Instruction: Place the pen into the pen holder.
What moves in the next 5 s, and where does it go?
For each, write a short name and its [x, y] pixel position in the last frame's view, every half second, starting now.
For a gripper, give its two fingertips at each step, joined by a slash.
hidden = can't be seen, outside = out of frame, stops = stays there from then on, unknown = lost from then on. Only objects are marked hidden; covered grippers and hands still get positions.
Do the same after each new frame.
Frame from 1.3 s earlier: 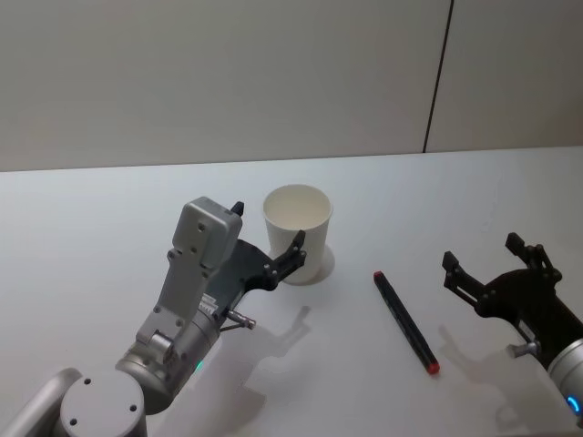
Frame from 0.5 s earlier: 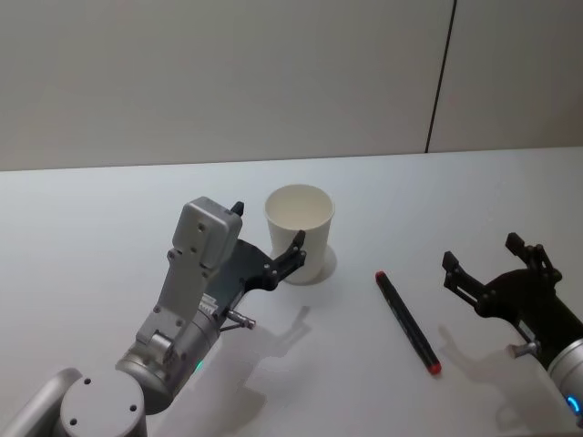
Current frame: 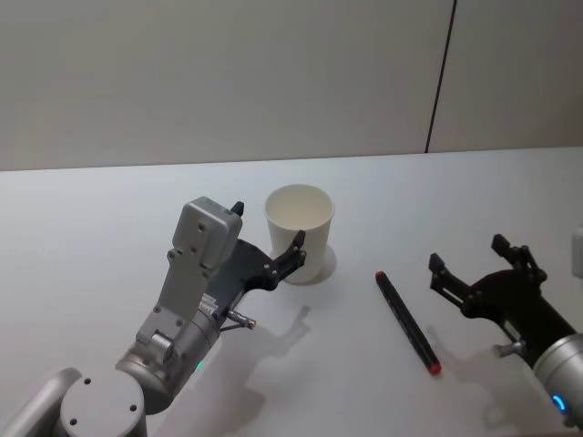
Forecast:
black marker with red ends: [407, 322] [407, 322] [407, 322] [407, 322] [407, 322] [404, 322] [401, 323] [396, 307] [392, 271] [384, 237] [372, 205]
robot's right gripper: [435, 262]/[495, 242] [407, 269]/[465, 251] [393, 280]/[449, 267] [369, 287]/[424, 277] [356, 288]/[405, 278] [368, 293]/[392, 288] [377, 294]/[387, 292] [373, 273]/[384, 270] [370, 238]/[381, 235] [358, 207]/[370, 202] [341, 179]/[353, 172]

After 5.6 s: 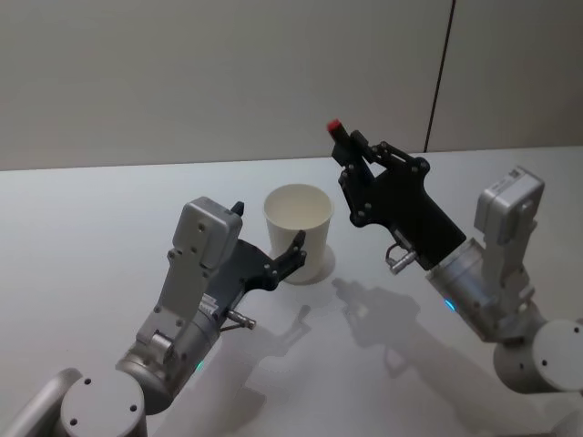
black marker with red ends: [365, 175] [339, 165] [315, 155] [297, 144] [284, 149] [279, 183] [275, 213] [278, 216] [281, 220] stops
white paper cup: [298, 233] [298, 233] [298, 233] [298, 233] [296, 232] [292, 228] stops
robot's right gripper: [338, 150]/[350, 141] [321, 142]/[332, 134] [288, 130]/[297, 122] [266, 118]/[275, 110] [257, 113]/[267, 104] [258, 112]/[268, 104] [249, 116]/[275, 93] [239, 125]/[286, 84] [251, 117]/[302, 78] [303, 116]/[363, 85] [383, 144]/[451, 124]

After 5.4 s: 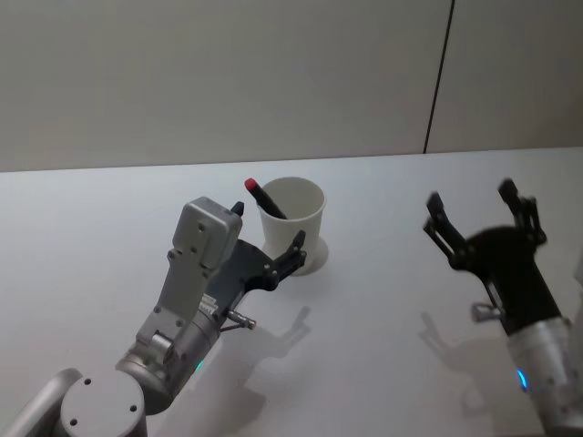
black ballpoint pen: hidden hidden hidden [197, 329] [197, 329] [197, 329] [197, 329] [197, 329] [198, 328] [200, 328] [195, 307]
robot's left gripper: [239, 210]/[297, 239] [238, 211]/[296, 240] [214, 229]/[272, 256] [184, 263]/[242, 284] [179, 290]/[235, 313] [180, 313]/[235, 339] [178, 322]/[231, 347] [181, 326]/[222, 344] [186, 337]/[201, 344] [184, 341]/[192, 345] [180, 325]/[189, 329]
robot's right gripper: [434, 202]/[503, 188] [454, 231]/[523, 220] [459, 241]/[529, 230] [461, 244]/[530, 233] stops

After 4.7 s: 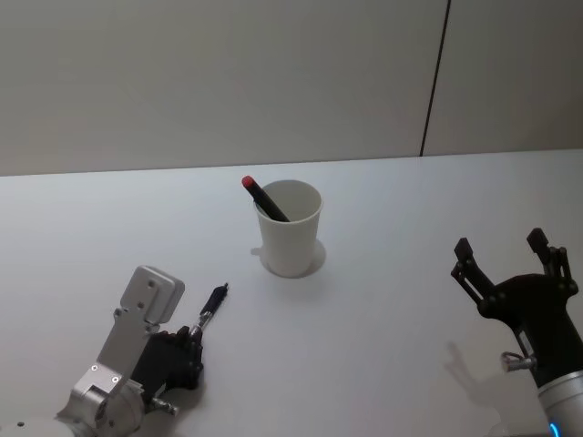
black ballpoint pen: [199, 327] [193, 294] [189, 239] [205, 196] [248, 185] [301, 205] [322, 219] [332, 228] stops
robot's left gripper: [183, 339]/[192, 343] [180, 308]/[189, 312] [175, 253]/[184, 257] [187, 210]/[197, 214] [229, 199]/[238, 207] [280, 217]/[287, 229] [299, 231]/[305, 243] [305, 236]/[310, 248] stops
robot's right gripper: [461, 245]/[531, 235] [461, 245]/[531, 235] [461, 245]/[531, 235] [461, 245]/[531, 235] [461, 245]/[531, 235] [461, 245]/[531, 235] [457, 246]/[526, 234] [428, 249]/[492, 232] [388, 262]/[445, 235] [352, 280]/[400, 241] [338, 290]/[373, 238]

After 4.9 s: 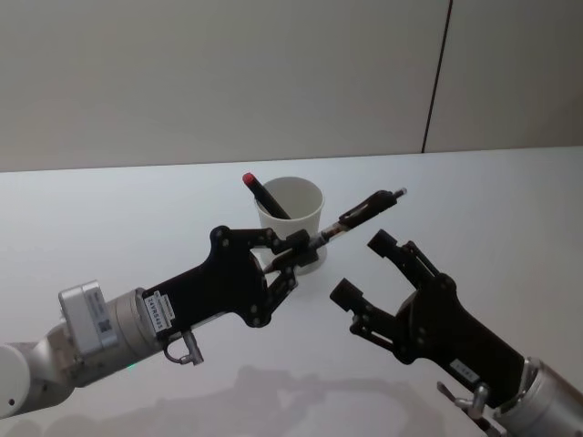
robot's right gripper: [337, 289]/[375, 240] [351, 276]/[380, 222] [361, 264]/[390, 211] [370, 263]/[398, 210] [381, 260]/[409, 209] [380, 250]/[408, 202] [366, 242]/[394, 195] [357, 226]/[377, 195] [361, 211]/[369, 200] [362, 206]/[366, 200] [362, 201]/[367, 194]

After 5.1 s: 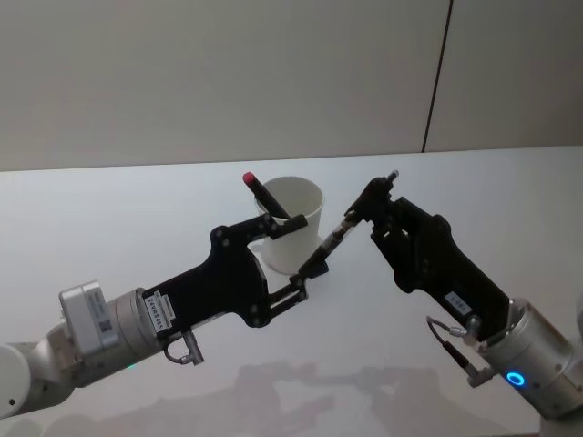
black ballpoint pen: [345, 227] [346, 225] [351, 218] [357, 191] [347, 158] [331, 158] [314, 157] [304, 171] [304, 208] stops
robot's left gripper: [305, 224]/[322, 262] [296, 207]/[330, 280] stops
robot's right gripper: [362, 200]/[367, 193] [363, 197]/[368, 191] [363, 192]/[369, 186] [363, 170]/[372, 163] [350, 140]/[359, 133] [323, 133]/[332, 126] [305, 135]/[314, 129] [291, 138]/[307, 128] [275, 144]/[316, 119] [270, 148]/[326, 113] [271, 147]/[327, 112]

